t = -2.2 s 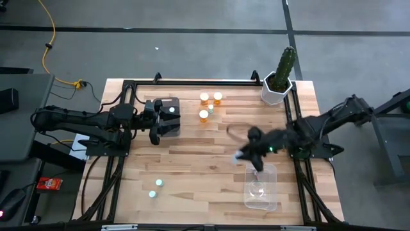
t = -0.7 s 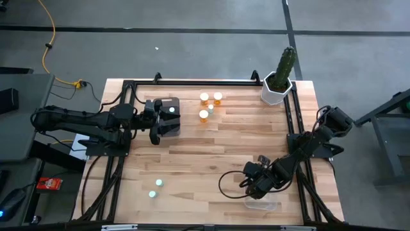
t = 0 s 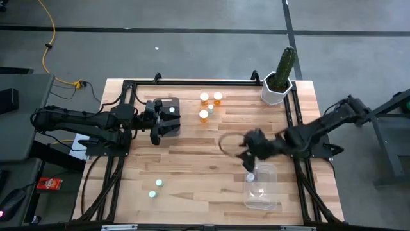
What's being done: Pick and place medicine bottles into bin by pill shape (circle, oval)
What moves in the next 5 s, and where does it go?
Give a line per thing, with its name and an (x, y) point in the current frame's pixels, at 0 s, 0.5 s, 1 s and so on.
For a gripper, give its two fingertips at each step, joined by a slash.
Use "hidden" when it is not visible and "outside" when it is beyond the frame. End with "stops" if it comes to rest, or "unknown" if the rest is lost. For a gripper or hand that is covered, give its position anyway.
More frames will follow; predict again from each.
green bottle with white cap: (160, 184) (160, 184) (160, 184) (160, 184) (160, 184) (160, 184) (160, 184) (160, 184) (160, 184) (163, 176) (170, 158)
robot's left gripper: (180, 117)/(180, 125) (180, 117)/(180, 125) (180, 117)/(180, 125) (170, 149)/(168, 158) (160, 174)/(157, 183) (161, 179)/(158, 188) (160, 178)/(157, 187) (162, 178)/(160, 187) (162, 178)/(160, 187) stops
robot's right gripper: (234, 155)/(238, 146) (204, 131)/(206, 122) (203, 131)/(205, 121) (204, 131)/(206, 122) stops

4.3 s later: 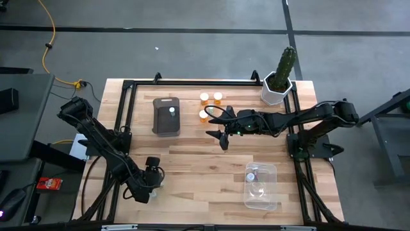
green bottle with white cap: (160, 184) (167, 165) (175, 147) (184, 131) (195, 128) (171, 119) (164, 116) stops
robot's left gripper: (160, 180)/(158, 186) (160, 179)/(159, 185) (166, 168)/(165, 172) (182, 123)/(183, 128) (191, 124)/(191, 129) (166, 112)/(168, 115) (163, 113)/(165, 116) (164, 114)/(166, 117) (161, 112)/(166, 118) (170, 100)/(174, 107) (172, 111)/(173, 120)

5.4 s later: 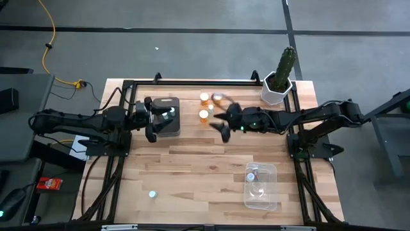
green bottle with white cap: (211, 108) hidden hidden hidden hidden hidden hidden hidden hidden hidden (227, 122)
robot's right gripper: (209, 123)/(213, 116) (212, 109)/(219, 107) (206, 107)/(214, 104) (207, 108)/(215, 106) (208, 108)/(214, 107) (207, 108)/(213, 107) (207, 108)/(213, 106) (208, 108)/(211, 107) (220, 112)/(223, 109) (226, 121)/(228, 119) (227, 121)/(228, 118)

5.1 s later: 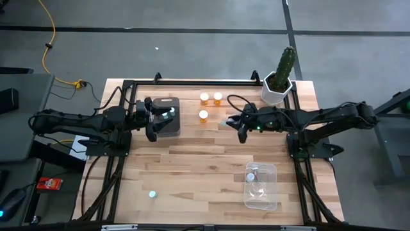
green bottle with white cap: (227, 122) (237, 157) hidden hidden hidden hidden (250, 185) stops
robot's right gripper: (226, 122)/(228, 119) (236, 158)/(236, 154) (254, 189)/(256, 185) (250, 187)/(253, 184) (247, 186)/(252, 181) (246, 175)/(251, 168) (216, 143)/(218, 137) (214, 126)/(216, 119) (213, 125)/(217, 119) (200, 122)/(205, 112) (203, 128)/(207, 118)

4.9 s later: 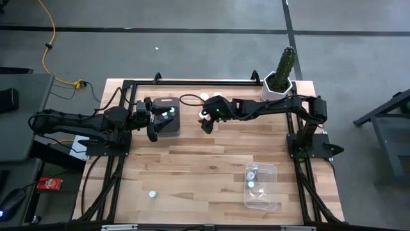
green bottle with white cap: (250, 185) (250, 185) hidden hidden hidden hidden hidden (228, 153) (206, 128) (205, 131) (202, 137)
robot's left gripper: (171, 110)/(173, 119) (171, 107)/(173, 117) (171, 107)/(173, 117) (171, 107)/(173, 117) (171, 107)/(173, 117) (170, 107)/(173, 116) (170, 107)/(173, 116) (172, 112)/(172, 121) (173, 116)/(172, 125) (188, 125)/(188, 135) (203, 136)/(203, 145)
robot's right gripper: (198, 122)/(204, 112) (236, 162)/(241, 151) (250, 193)/(260, 182) (244, 189)/(255, 180) (248, 190)/(257, 183) (248, 188)/(254, 183) (251, 185)/(255, 182) (236, 149)/(239, 145) (208, 124)/(210, 120) (206, 133)/(207, 129) (205, 138)/(206, 134)

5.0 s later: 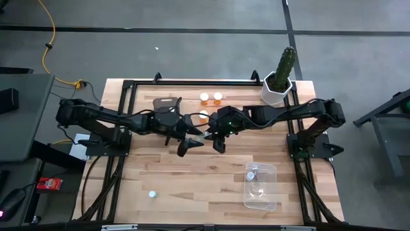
green bottle with white cap: (202, 137) (202, 136) (202, 136) (203, 136) (204, 135) (181, 110) (168, 116) (169, 121) (171, 123) (172, 125) (172, 127)
robot's left gripper: (203, 136)/(203, 145) (205, 137)/(204, 145) (205, 139)/(204, 143) (205, 139)/(204, 143) (205, 138)/(205, 142) (185, 113)/(186, 117) (166, 116)/(168, 118) (167, 124)/(169, 127) stops
robot's right gripper: (205, 138)/(206, 134) (205, 138)/(206, 134) (205, 138)/(206, 134) (205, 138)/(206, 134) (204, 137)/(206, 128) (210, 115)/(214, 103) (210, 110)/(215, 99) stops

